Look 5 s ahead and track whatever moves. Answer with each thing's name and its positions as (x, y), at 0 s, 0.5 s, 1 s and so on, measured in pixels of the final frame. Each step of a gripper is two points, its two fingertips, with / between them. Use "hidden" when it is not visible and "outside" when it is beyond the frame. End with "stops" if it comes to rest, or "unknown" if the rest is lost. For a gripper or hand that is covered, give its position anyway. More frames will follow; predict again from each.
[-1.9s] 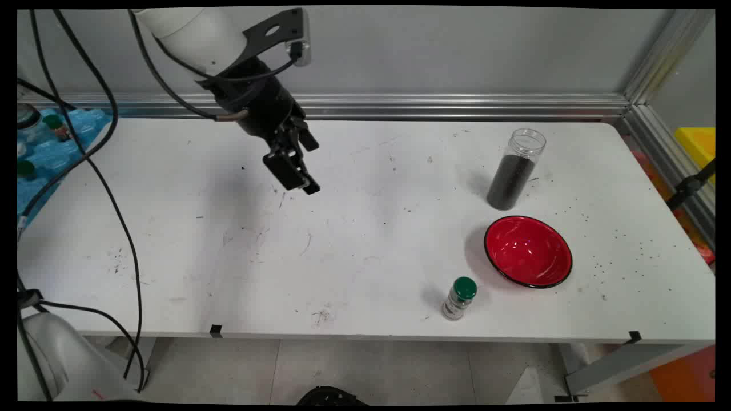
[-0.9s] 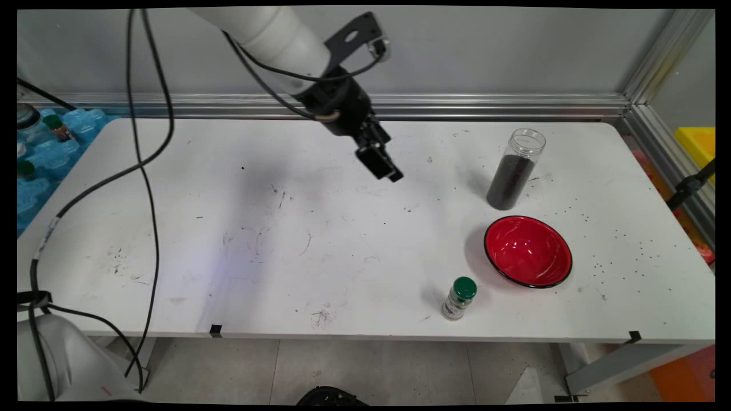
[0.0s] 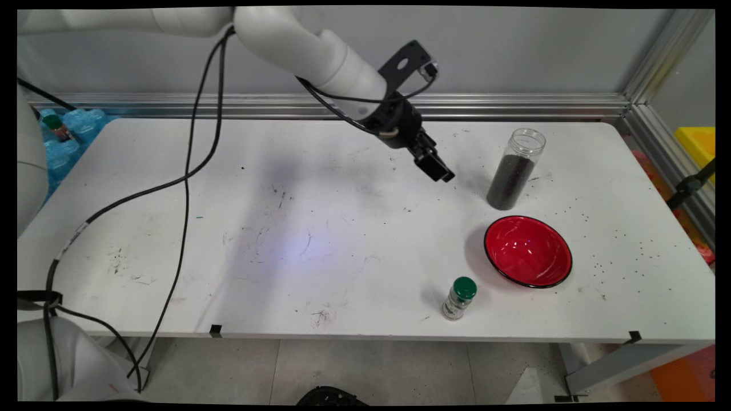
clear jar of dark seeds: (516, 169) (516, 169) (516, 169) (516, 169) (516, 169) (516, 169) (517, 169) (519, 170) (521, 171) (531, 167) (544, 163)
black robot gripper: (449, 177)/(434, 145) (472, 181)/(458, 150) (488, 186)/(474, 156) (499, 191)/(485, 161) (506, 192)/(495, 163) (516, 193)/(505, 165) (523, 194)/(513, 166) (525, 192)/(515, 167) (527, 191)/(518, 168) (535, 187)/(527, 165) (546, 186)/(539, 161)

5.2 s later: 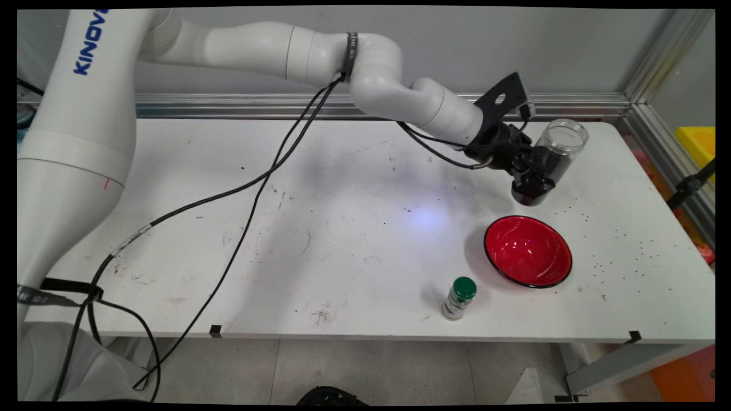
clear jar of dark seeds: (549, 162) (560, 167) (565, 177) (564, 183) (559, 183) (555, 183) (551, 183) (547, 184) (544, 185) (545, 183) (549, 180)
black robot gripper: (549, 186)/(544, 160) (555, 194)/(554, 161) (554, 204)/(560, 162) (545, 207)/(563, 161) (532, 205)/(564, 158) (524, 199)/(564, 154) (517, 194)/(565, 151) (514, 189)/(566, 154) (517, 184)/(568, 158) (525, 180)/(573, 160) (538, 176)/(579, 161)

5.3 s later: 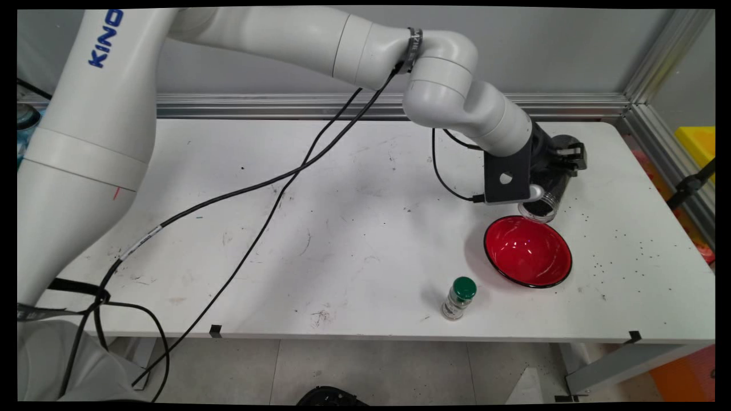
clear jar of dark seeds: (552, 178) (556, 178) (561, 178) (564, 179) (567, 179) (569, 177) stops
black robot gripper: (546, 174)/(584, 161) (554, 173)/(589, 163) (561, 172)/(594, 165) (568, 171)/(599, 169) (570, 171)/(601, 169) (573, 169)/(604, 167) (575, 168)/(606, 167) (576, 168)/(607, 167) (577, 169)/(607, 170) stops

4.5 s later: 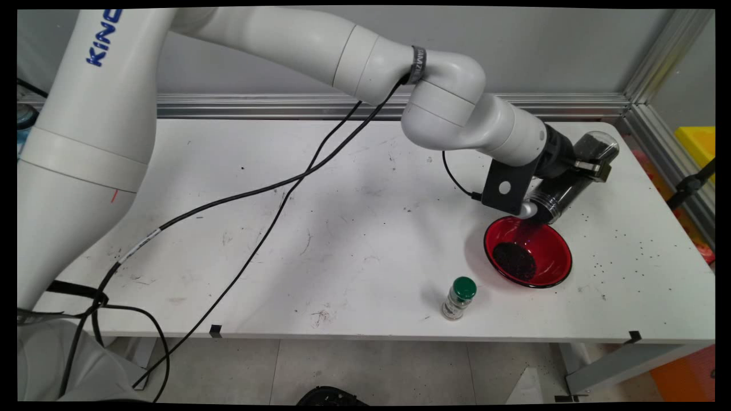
clear jar of dark seeds: (572, 177) (573, 179) (574, 179) (574, 179) (572, 179) (569, 178) (562, 175) (556, 173) (551, 172) (549, 165) (554, 153)
black robot gripper: (578, 169)/(608, 172) (579, 171)/(609, 174) (579, 171)/(610, 175) (579, 171)/(610, 175) (576, 171)/(608, 171) (570, 171)/(604, 166) (559, 169)/(598, 158) (546, 167)/(591, 149) (529, 166)/(583, 142) (520, 169)/(575, 132) (524, 172)/(568, 128)

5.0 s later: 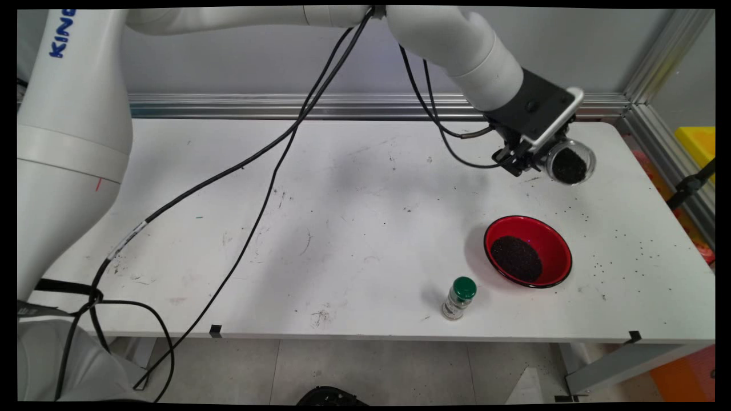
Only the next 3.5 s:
clear jar of dark seeds: (554, 153) (559, 142) (563, 132) (559, 129) (552, 134) (545, 143) (539, 153) (532, 161)
black robot gripper: (524, 172)/(568, 128) (537, 166)/(563, 126) (549, 158)/(556, 123) (553, 154)/(548, 123) (550, 158)/(543, 130) (546, 166)/(538, 141) (540, 176)/(532, 151) (534, 183)/(526, 159)

